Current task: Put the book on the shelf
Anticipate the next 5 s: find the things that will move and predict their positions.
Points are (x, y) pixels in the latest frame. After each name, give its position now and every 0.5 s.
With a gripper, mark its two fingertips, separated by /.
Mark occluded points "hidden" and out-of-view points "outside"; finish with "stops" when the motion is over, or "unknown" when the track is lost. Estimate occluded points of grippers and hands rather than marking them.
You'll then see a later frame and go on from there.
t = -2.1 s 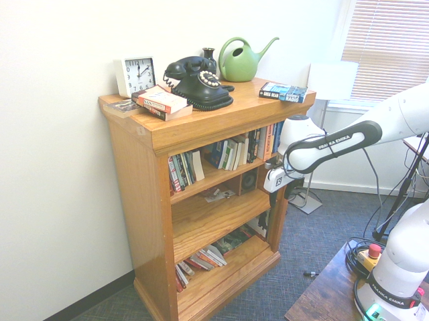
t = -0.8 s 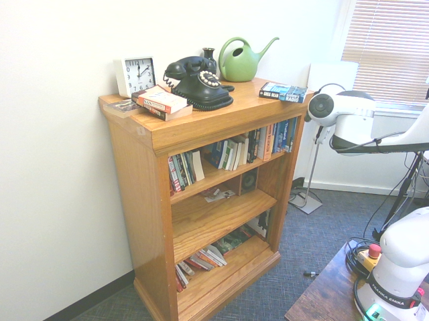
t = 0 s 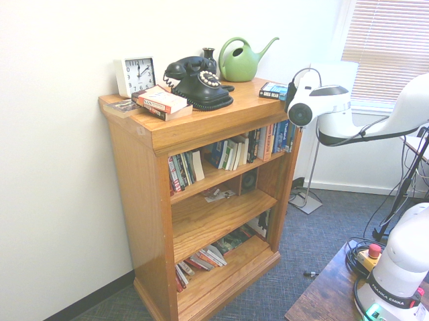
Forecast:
blue paperback book: (284, 92) (280, 92) (278, 92) (278, 92) (281, 92) (283, 89) (307, 102) (301, 135) (282, 152) (270, 149) (252, 155)
robot gripper: (294, 107)/(298, 87) (284, 104)/(287, 84) (280, 104)/(284, 85) (280, 101)/(282, 89) (283, 98)/(284, 90) (286, 94)/(288, 86) (311, 109)/(315, 102) (304, 142)/(309, 136) (285, 157)/(289, 152) (273, 155)/(278, 150) (256, 160)/(261, 155)

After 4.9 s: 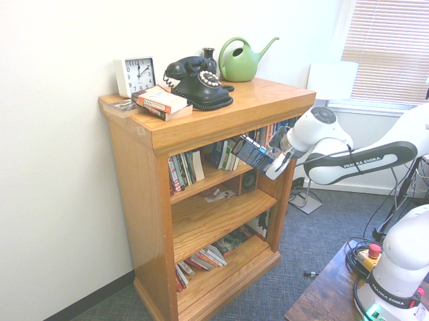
blue paperback book: (255, 154) (243, 159) (229, 158) (224, 159) (219, 161) (215, 162) (211, 162) (209, 164) (208, 164) stops
robot gripper: (259, 159)/(263, 154) (247, 164)/(251, 159) (233, 162)/(237, 159) (227, 164)/(232, 160) (221, 165)/(226, 161) (217, 165)/(222, 161) (213, 165)/(219, 161) (210, 163)/(215, 160) (210, 162)/(216, 158) (209, 162)/(217, 157) (207, 165)/(223, 157)

